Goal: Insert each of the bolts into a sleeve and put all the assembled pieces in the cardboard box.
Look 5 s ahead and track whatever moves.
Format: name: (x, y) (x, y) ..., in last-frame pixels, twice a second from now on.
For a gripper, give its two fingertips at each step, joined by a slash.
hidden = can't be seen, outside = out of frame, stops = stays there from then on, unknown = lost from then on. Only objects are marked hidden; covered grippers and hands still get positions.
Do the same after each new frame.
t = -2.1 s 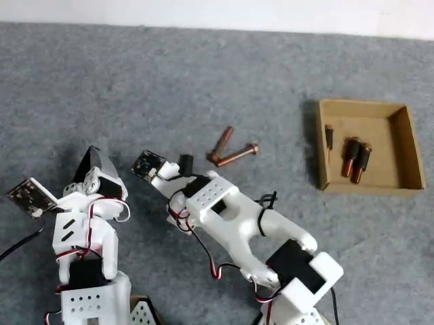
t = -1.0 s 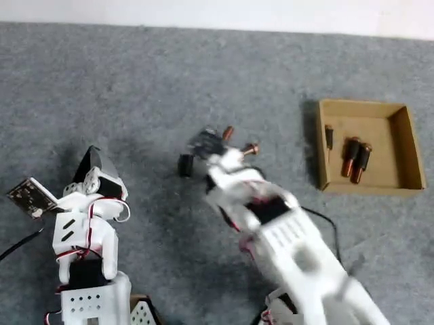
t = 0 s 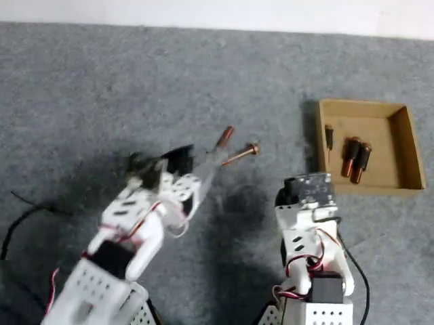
copper bolt: (238, 155) hidden hidden hidden hidden hidden (224, 133) (218, 132) (222, 143) (223, 146) (228, 158)
black sleeve: (291, 187) (311, 186) (311, 186) (310, 186) (309, 186) (286, 173) (251, 170) (238, 175) (236, 176) (232, 178) (236, 177)
left gripper: (192, 146)/(222, 150) (229, 144)/(256, 162) (235, 144)/(251, 159) (238, 146)/(249, 158) (241, 148)/(248, 157) (232, 136)/(240, 143) (221, 118)/(231, 121) (208, 113)/(219, 113) (211, 124)/(223, 124) (211, 128)/(224, 128) (216, 144)/(228, 143)
right gripper: (284, 188)/(298, 186) (303, 186)/(318, 186) (303, 185)/(318, 185) (302, 186)/(317, 185) (301, 186)/(316, 186) (278, 174)/(293, 172) (243, 171)/(258, 167) (230, 177)/(245, 171) (228, 179)/(243, 171) (224, 181)/(240, 173) (227, 180)/(243, 172)

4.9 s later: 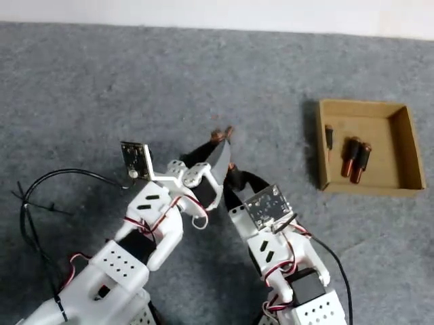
copper bolt: (226, 154) (237, 173) (238, 175) (248, 173) (258, 170) (288, 160) (332, 147) (364, 140) hidden hidden (390, 175)
black sleeve: (235, 177) (239, 177) (239, 177) (248, 172) (257, 168) (288, 159) (332, 146) hidden hidden hidden (394, 171)
left gripper: (214, 140)/(226, 139) (226, 158)/(239, 158) (227, 160)/(240, 160) (201, 154)/(229, 152) (186, 149)/(220, 146) (165, 149)/(198, 142) (138, 150)/(167, 138) (132, 150)/(161, 137) (132, 150)/(161, 137) (132, 150)/(161, 137) (103, 152)/(128, 131)
right gripper: (227, 180)/(243, 172) (231, 177)/(246, 171) (231, 177)/(246, 171) (239, 173)/(255, 166) (249, 169)/(265, 163) (279, 159)/(296, 156) (323, 146)/(340, 146) (358, 141)/(372, 144) (384, 162)/(399, 167) (370, 159)/(396, 165) (229, 148)/(255, 143)

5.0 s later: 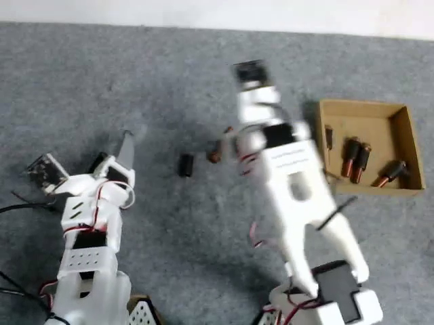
black sleeve: (186, 165) (186, 165) hidden hidden hidden hidden hidden (290, 198) stops
left gripper: (103, 152)/(128, 131) (98, 153)/(121, 131) (97, 153)/(120, 131) (97, 153)/(120, 131) (97, 153)/(120, 131) (97, 153)/(122, 131) (146, 154)/(176, 146) (195, 155)/(231, 161) (204, 149)/(227, 154) (212, 143)/(224, 147) (195, 147)/(203, 151)
right gripper: (229, 148)/(255, 143) (186, 158)/(211, 148) (176, 166)/(198, 158) (178, 167)/(193, 163) (176, 150)/(191, 146) (237, 118)/(253, 114) (259, 158)/(276, 156) (282, 199)/(298, 199) stops

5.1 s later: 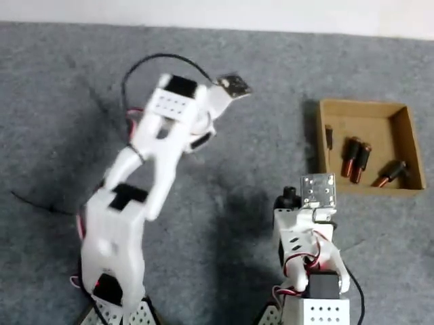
copper bolt: hidden (146, 188) (145, 193) (143, 198) (143, 198) (140, 198) (141, 192) (142, 194) (144, 198) stops
left gripper: (190, 148)/(197, 152) (137, 183)/(140, 190) (134, 190)/(140, 194) (129, 195)/(146, 193) (124, 194)/(167, 183) (129, 213)/(161, 191) (119, 210)/(146, 179) (117, 209)/(135, 187) (118, 205)/(126, 199) (120, 210)/(142, 192) (123, 225)/(166, 190)

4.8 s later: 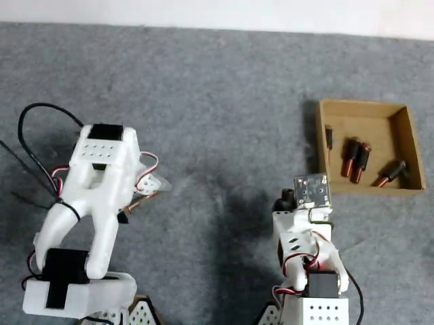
copper bolt: (144, 199) (144, 199) (144, 199) (144, 199) (138, 189) (133, 182) (132, 183) (132, 183) (132, 183) (132, 183) (125, 182)
left gripper: (127, 222)/(170, 188) (116, 230)/(161, 194) (106, 237)/(151, 201) (101, 246)/(146, 210) (92, 237)/(131, 198) (95, 214)/(133, 177) (111, 198)/(150, 167) (119, 195)/(156, 167) (113, 193)/(144, 169) (113, 187)/(120, 175) (107, 176)/(115, 168)

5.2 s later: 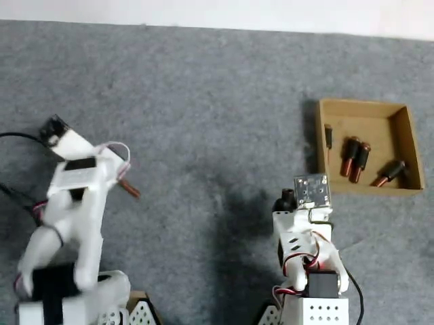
copper bolt: (122, 181) (116, 153) (155, 163) (189, 176) (195, 177) (194, 175) (200, 182) (209, 196) (226, 203) hidden hidden
black sleeve: (288, 199) (260, 201) (232, 200) (222, 199) (214, 205) (213, 206) (214, 205) (215, 206) (226, 202) (277, 180) (350, 148)
left gripper: (104, 172)/(113, 165) (100, 143)/(113, 136) (141, 152)/(154, 145) (176, 162)/(191, 157) (181, 163)/(196, 158) (178, 161)/(193, 155) (184, 169)/(199, 164) (194, 183)/(209, 179) (162, 181)/(187, 163) (134, 172)/(156, 154) (129, 167)/(134, 167)
right gripper: (280, 200)/(296, 199) (252, 203)/(267, 198) (224, 204)/(238, 196) (213, 203)/(228, 194) (205, 207)/(219, 197) (204, 208)/(218, 197) (206, 207)/(220, 196) (207, 208)/(221, 198) (217, 204)/(232, 195) (268, 181)/(284, 176) (341, 147)/(357, 148)

